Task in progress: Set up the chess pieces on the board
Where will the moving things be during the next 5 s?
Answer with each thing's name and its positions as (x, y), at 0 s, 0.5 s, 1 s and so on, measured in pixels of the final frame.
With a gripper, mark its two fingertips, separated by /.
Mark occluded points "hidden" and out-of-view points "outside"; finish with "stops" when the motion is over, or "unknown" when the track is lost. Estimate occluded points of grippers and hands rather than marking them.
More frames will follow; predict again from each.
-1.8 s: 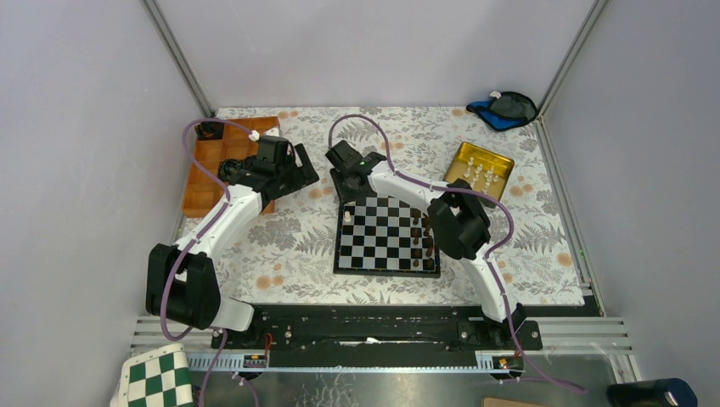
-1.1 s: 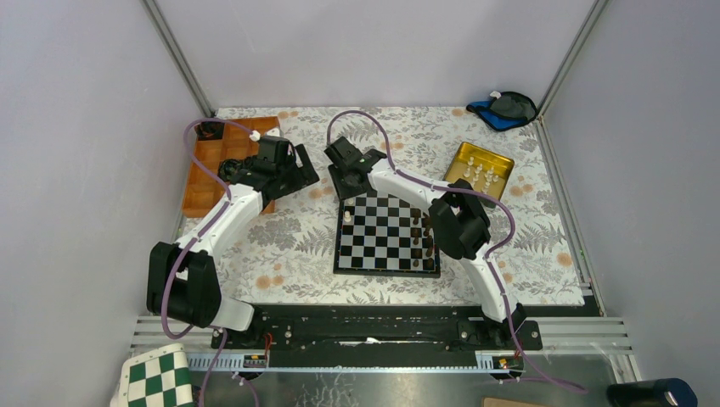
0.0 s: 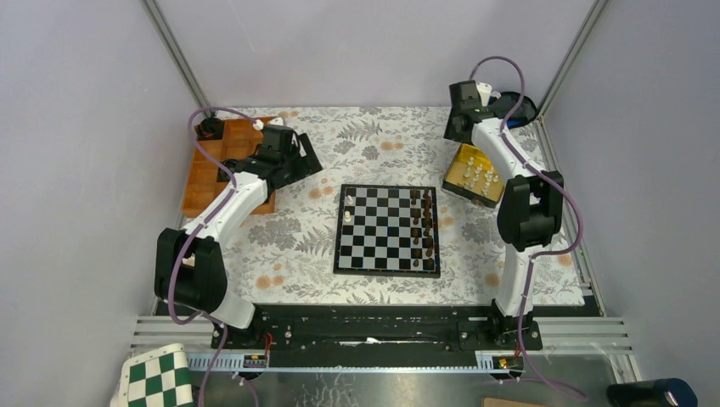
white chess rook: (471, 162) (471, 162) (471, 162) (471, 162) (471, 162) (472, 161) (472, 161) hidden hidden hidden (350, 192)
left gripper: (322, 168)/(316, 172) (324, 165)/(319, 170) (325, 165)/(320, 170) (325, 165)/(321, 170) (326, 165)/(322, 170) (324, 166)/(320, 171) (322, 167)/(317, 172) (316, 173)/(312, 178) (311, 179)/(306, 185) (308, 184)/(304, 189) (307, 186)/(303, 191)
right gripper: (447, 138)/(459, 143) (460, 145)/(471, 151) (462, 149)/(472, 154) (464, 154)/(474, 158) (466, 158)/(475, 162) (467, 158)/(475, 161) (469, 157)/(476, 160) (425, 165)/(431, 166) (378, 173)/(385, 173) (355, 182)/(362, 181) (347, 188)/(353, 187)

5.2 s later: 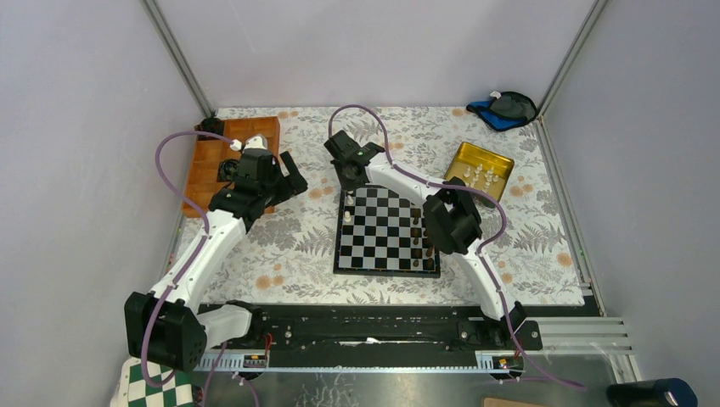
left gripper: (307, 186)/(303, 191) (307, 187)/(303, 192) (308, 188)/(304, 193) (309, 190)/(304, 194) (312, 186)/(306, 190) (315, 178)/(311, 183) (319, 171)/(315, 176) stops
right gripper: (347, 190)/(353, 189) (347, 192)/(353, 191) (347, 192)/(353, 191) (344, 192)/(355, 189) (369, 183)/(381, 181) (414, 166)/(426, 169) (458, 150)/(471, 156) (457, 159)/(472, 164) (457, 164)/(472, 169) (460, 163)/(470, 168) (462, 165)/(470, 168)

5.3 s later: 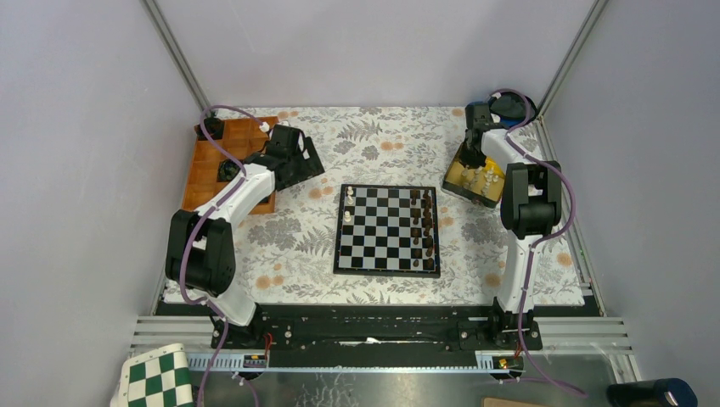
white chess bishop: (469, 172) (469, 172) (469, 172) (469, 172) (469, 172) (469, 172) (469, 172) (469, 172) (470, 168) hidden (364, 190)
left gripper: (324, 170)/(319, 174) (323, 171)/(318, 176) (321, 173)/(317, 177) (321, 173)/(316, 178) (321, 174)/(316, 178) (321, 174)/(316, 179) (321, 174)/(316, 179) (321, 174)/(316, 179) (318, 177)/(314, 181) (313, 180)/(308, 185) (308, 185)/(304, 191)
right gripper: (464, 165)/(470, 169) (464, 165)/(471, 168) (464, 163)/(472, 167) (462, 163)/(473, 168) (462, 167)/(472, 171) (464, 169)/(472, 172) (464, 169)/(471, 171) (464, 169)/(471, 171) (466, 163)/(473, 165) (425, 166)/(432, 168) (380, 180)/(386, 180)

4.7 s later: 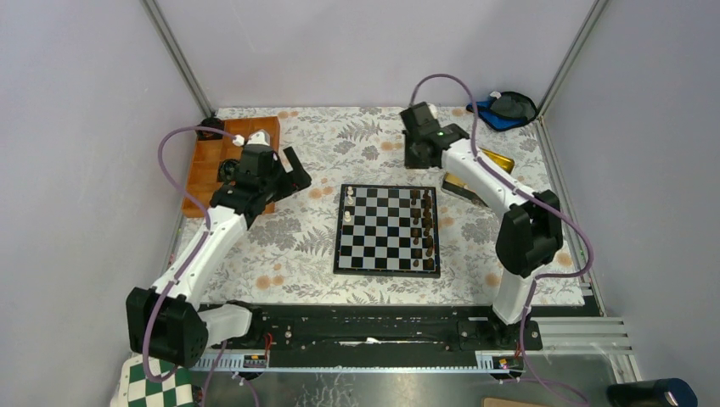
white chess bishop: hidden (364, 190) (355, 200) (350, 201) (349, 206) stops
right gripper: (409, 168)/(416, 169) (360, 188)/(367, 188) (350, 198)/(357, 197) (345, 198)/(352, 197) (345, 202)/(352, 201) (345, 204)/(352, 203) (345, 206)/(352, 205) (342, 207)/(354, 205) (343, 194)/(355, 191) (427, 153)/(439, 156) (462, 156)/(474, 161)

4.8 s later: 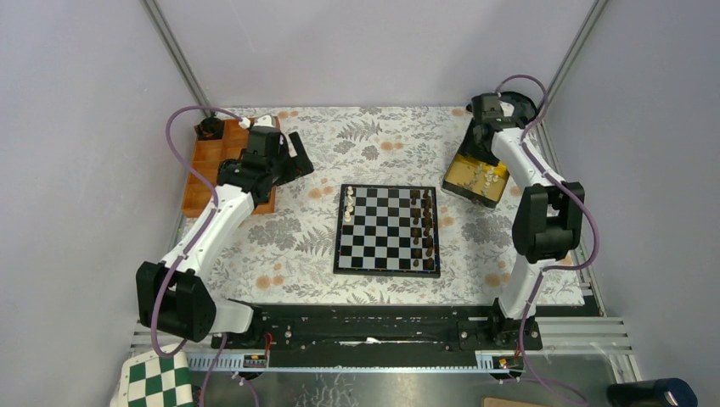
right gripper: (460, 154)/(472, 160) (465, 159)/(477, 164) (468, 161)/(479, 166) (471, 164)/(479, 167) (472, 166)/(479, 169) (472, 166)/(479, 169) (472, 165)/(479, 169) (471, 167)/(478, 171) (470, 166)/(477, 169) (439, 153)/(446, 155) (383, 169)/(390, 169)

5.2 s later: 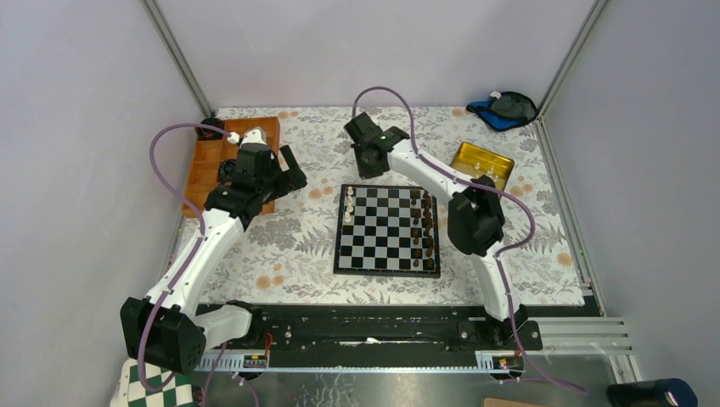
left gripper: (306, 182)/(302, 188) (305, 185)/(300, 190) (306, 186)/(300, 191) (306, 186)/(301, 192) (307, 187)/(301, 193) (307, 188)/(302, 193) (311, 186)/(306, 190) (317, 178)/(312, 182) (319, 173)/(315, 178) (323, 170)/(318, 174) (325, 168)/(319, 172)
right gripper: (363, 178)/(370, 177) (359, 185)/(366, 184) (358, 189)/(364, 188) (357, 188)/(365, 187) (355, 187)/(365, 186) (353, 187)/(366, 184) (415, 140)/(427, 143) (457, 151)/(469, 157) (462, 156)/(474, 162) (467, 156)/(478, 162) (471, 159)/(479, 163)

